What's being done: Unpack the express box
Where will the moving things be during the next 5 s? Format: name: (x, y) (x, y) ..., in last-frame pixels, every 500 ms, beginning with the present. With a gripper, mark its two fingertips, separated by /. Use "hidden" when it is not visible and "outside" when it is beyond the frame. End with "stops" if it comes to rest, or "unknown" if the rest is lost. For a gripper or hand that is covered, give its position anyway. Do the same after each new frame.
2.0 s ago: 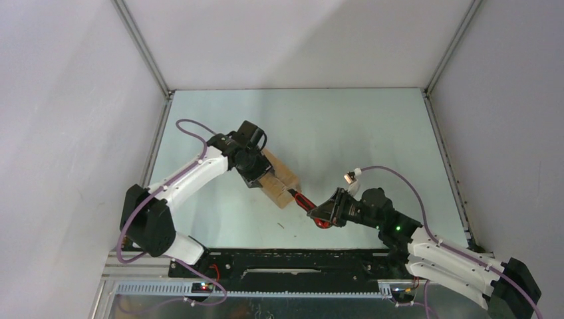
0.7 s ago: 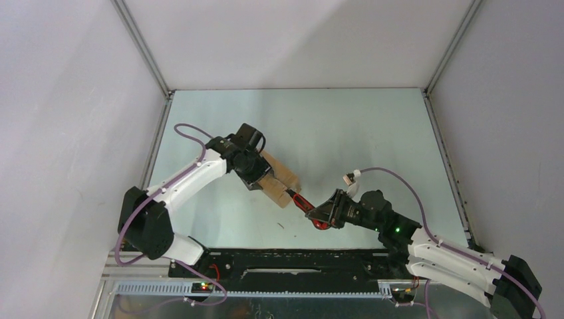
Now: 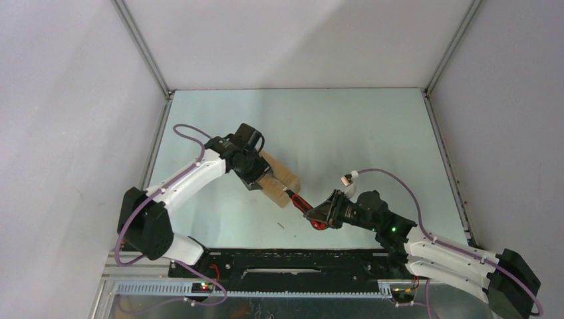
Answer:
brown cardboard box: (277, 179) (277, 178) (272, 176) (271, 178) (270, 178) (270, 178) (270, 179) (271, 179) (270, 180) (267, 180) (264, 179)
robot's left gripper: (263, 186)/(273, 177) (265, 187)/(275, 178) (260, 185)/(269, 175) (259, 188)/(268, 178) (259, 188)/(269, 178) (259, 188)/(269, 178) (259, 188)/(269, 178) (260, 188)/(270, 178) (261, 188)/(271, 178) (253, 188)/(264, 179) (246, 182)/(265, 175)

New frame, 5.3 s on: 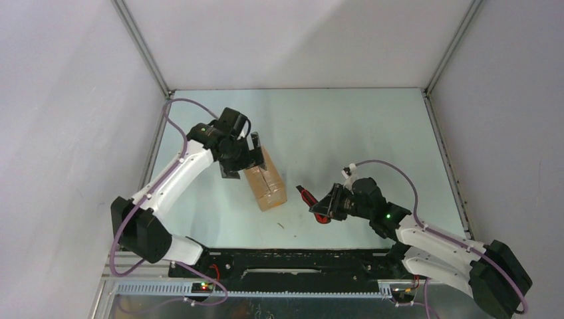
brown cardboard box: (264, 179) (265, 178) (265, 177) (265, 177) (265, 176) (261, 174) (257, 174) (254, 174) stops
red utility knife: (314, 204) (303, 199) (302, 205) (318, 184) (307, 151) (296, 159) (298, 168) (294, 176) (291, 181) stops
robot's left gripper: (240, 176)/(264, 167) (218, 182)/(232, 170) (251, 150)/(269, 142) (230, 160)/(254, 150) (234, 215)/(259, 208) (225, 204)/(247, 193) (220, 198)/(241, 186) (225, 194)/(244, 176) (233, 186)/(250, 166) (230, 179)/(247, 159) (229, 184)/(247, 166)
robot's right gripper: (311, 209)/(313, 210) (302, 199)/(305, 199) (295, 216)/(298, 216) (325, 193)/(329, 193) (304, 151)/(307, 150) (296, 168)/(299, 166) (298, 177)/(301, 176) (294, 182)/(297, 181) (290, 187)/(294, 186) stops

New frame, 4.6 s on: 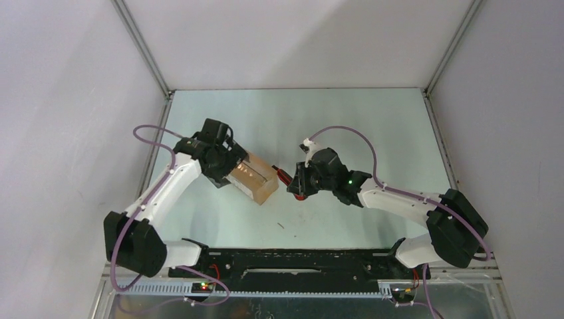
red utility knife: (290, 182) (290, 182) (289, 184) (291, 184) (293, 184) (294, 189) (295, 194) (299, 200) (298, 202) (296, 202) (292, 203)
robot's left gripper: (229, 181)/(247, 162) (230, 184)/(248, 166) (235, 180)/(247, 167) (235, 181)/(244, 171) (233, 183)/(249, 168) (239, 182)/(253, 166) (242, 184)/(252, 173) (243, 183)/(252, 172) (245, 185)/(253, 174) stops
robot's right gripper: (289, 188)/(292, 188) (289, 189)/(292, 188) (288, 190)/(292, 189) (294, 187)/(297, 187) (292, 190)/(295, 189) (291, 194)/(295, 193) (295, 199)/(298, 199) (297, 208)/(300, 208) (295, 208)/(297, 209) (292, 208)/(294, 209) (289, 208)/(290, 209)

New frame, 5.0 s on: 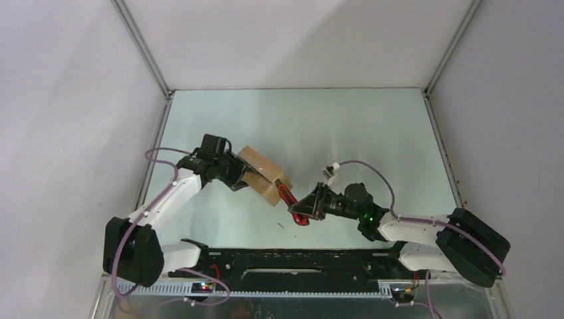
red utility knife: (292, 203) (287, 207) (284, 212) (284, 212) (283, 212) (281, 212) (282, 211) (280, 213) (276, 216) (274, 218) (272, 221)
robot's left gripper: (249, 183)/(255, 172) (246, 185)/(253, 175) (240, 185)/(255, 167) (234, 187)/(250, 171) (237, 190)/(254, 175) (239, 190)/(255, 175) stops
robot's right gripper: (288, 208)/(290, 209) (283, 212)/(284, 213) (282, 217)/(283, 218) (281, 217)/(283, 218) (280, 218)/(281, 218) (279, 218)/(280, 218) (279, 216)/(281, 217) (278, 219)/(279, 220) (273, 220)/(275, 222) (269, 224)/(270, 226) (268, 226)/(269, 228)

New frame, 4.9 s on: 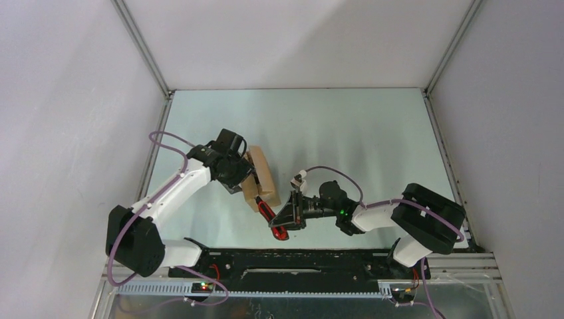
brown cardboard box: (260, 179) (260, 178) (260, 178) (258, 179) (258, 179) (259, 179) (260, 178) (260, 178) (261, 179) (260, 176) (256, 167)
red utility knife: (272, 219) (270, 226) (293, 219) (330, 201) (330, 191) (322, 196) stops
robot's left gripper: (243, 188)/(254, 176) (243, 187)/(254, 175) (238, 189)/(254, 173) (233, 186)/(250, 173) (238, 178)/(248, 170) (239, 174)/(246, 169) (226, 171)/(240, 159) (228, 173)/(246, 159) (232, 176)/(252, 162) (234, 172)/(253, 161) (242, 164)/(242, 164)
robot's right gripper: (268, 225)/(270, 226) (267, 233)/(268, 235) (293, 232)/(294, 232) (328, 208)/(332, 209) (326, 194)/(337, 194) (305, 178)/(325, 174) (259, 173)/(281, 163) (264, 179)/(280, 170) (272, 170)/(272, 170) (278, 169)/(278, 169) (283, 167)/(283, 167)

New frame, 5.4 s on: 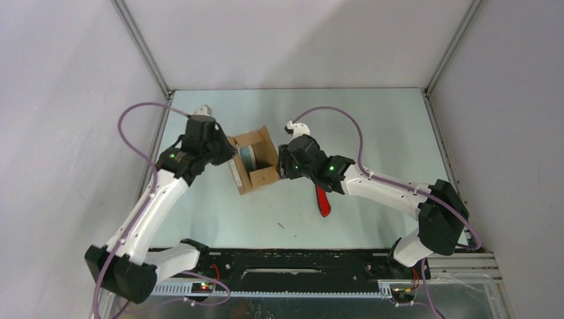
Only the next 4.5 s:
brown cardboard box: (254, 160) (250, 154) (251, 153) (248, 151) (245, 148) (244, 146) (247, 143) (244, 138) (240, 134) (236, 132)
blue and white wrapped item: (248, 159) (243, 153) (245, 151) (244, 151) (242, 149) (245, 147) (246, 145) hidden hidden hidden
robot's left gripper: (235, 150)/(235, 150) (228, 145)/(228, 145) (232, 145)/(232, 145) (232, 140)/(232, 140) (230, 138)/(230, 138) (229, 139)/(229, 139) (230, 138)/(230, 138) (235, 136)/(235, 136) (267, 123)/(267, 123) (257, 124)/(257, 124)
robot's right gripper: (277, 168)/(287, 166) (267, 165)/(278, 161) (255, 152)/(258, 151) (248, 158)/(253, 157) (255, 179)/(260, 178) (258, 177)/(268, 175) (262, 147)/(279, 143) (273, 142)/(273, 142) (257, 134)/(257, 134) (257, 142)/(257, 142)

